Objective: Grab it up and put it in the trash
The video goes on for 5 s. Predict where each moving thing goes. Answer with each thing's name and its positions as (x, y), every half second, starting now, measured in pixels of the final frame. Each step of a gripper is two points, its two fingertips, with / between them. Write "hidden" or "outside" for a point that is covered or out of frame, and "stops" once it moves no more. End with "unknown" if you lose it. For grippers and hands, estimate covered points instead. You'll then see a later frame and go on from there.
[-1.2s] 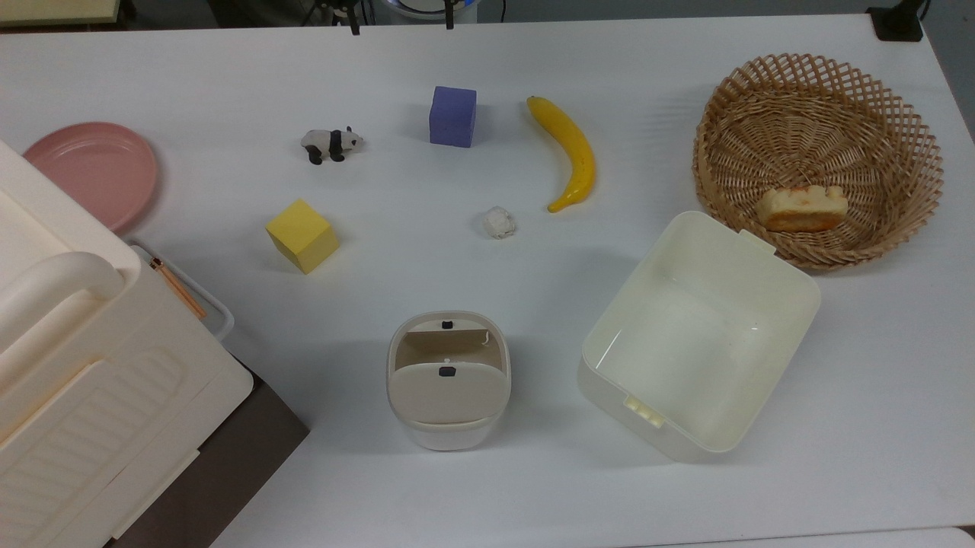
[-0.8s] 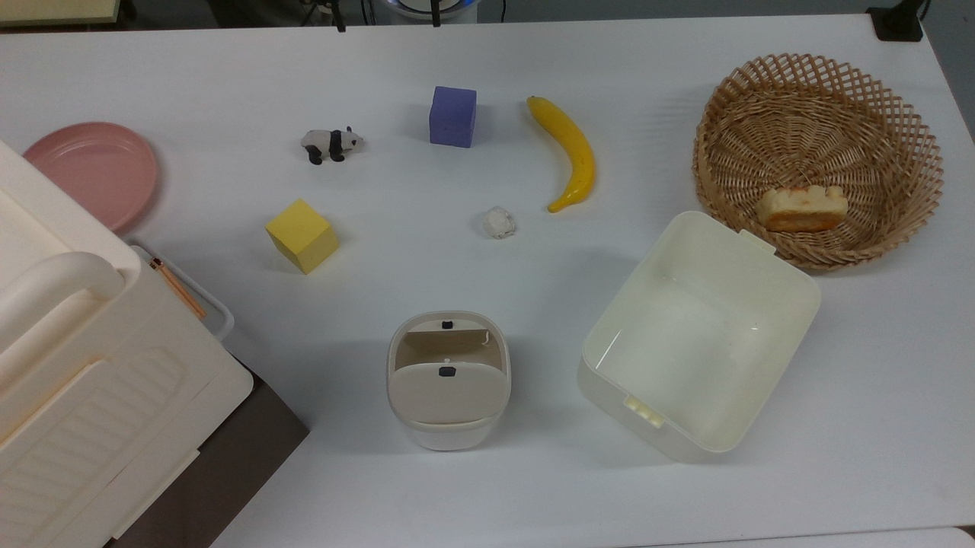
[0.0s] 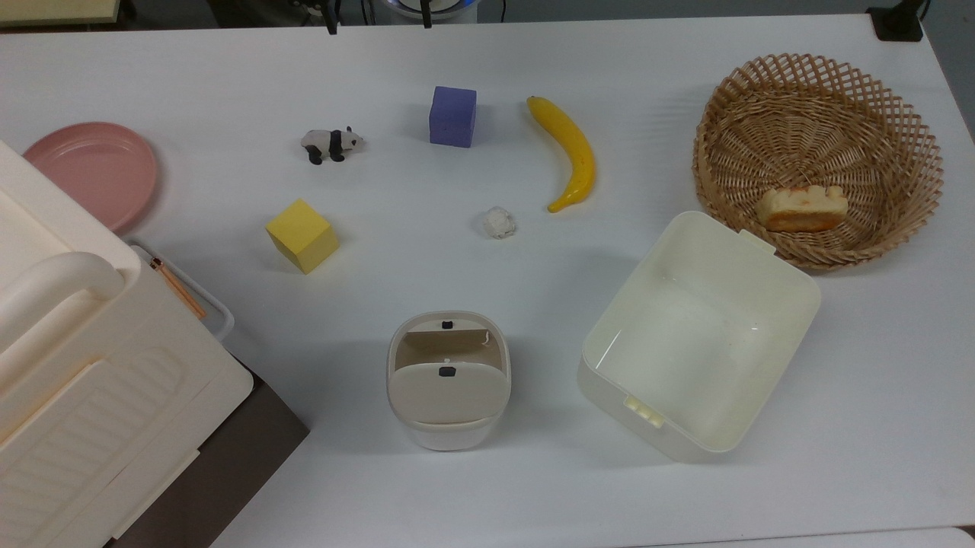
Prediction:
crumpled white paper ball: (500, 222) (500, 222) (500, 222) (500, 222) (500, 222) (500, 222) (500, 222) (500, 222) (501, 226) (500, 228) (457, 249)
gripper: (334, 28)/(420, 22) (335, 29)/(420, 23) (336, 32)/(422, 26) (351, 50)/(437, 42) (366, 71)/(447, 57) (386, 122)/(457, 105) (458, 179)/(518, 169) (472, 215)/(522, 210) (491, 222)/(507, 221) (494, 227)/(506, 226) (440, 230)/(460, 231)

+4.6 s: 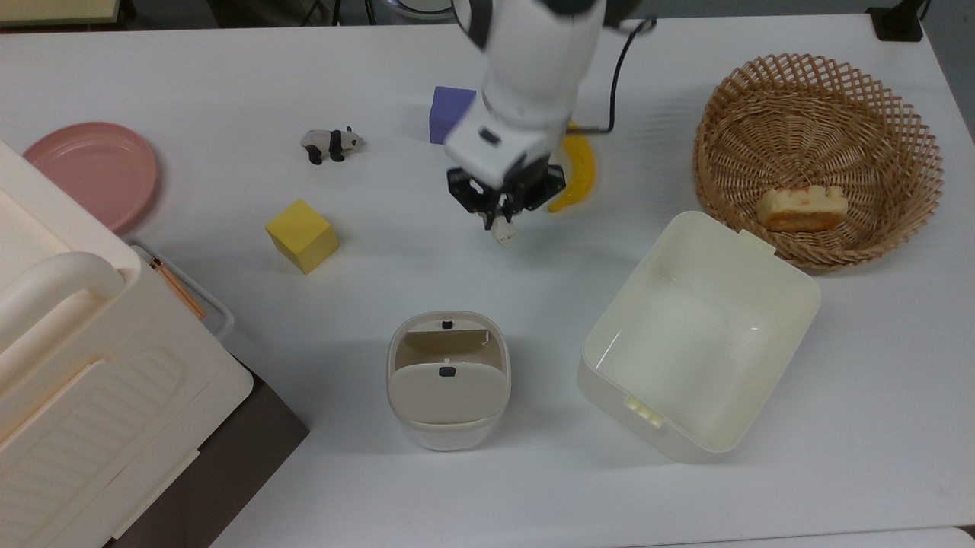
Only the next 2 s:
crumpled white paper ball: (500, 228) (446, 254) hidden hidden hidden
gripper: (490, 224)/(503, 223) (430, 253)/(451, 254) (397, 309)/(461, 328) (375, 220)/(456, 248) (397, 75)/(480, 85)

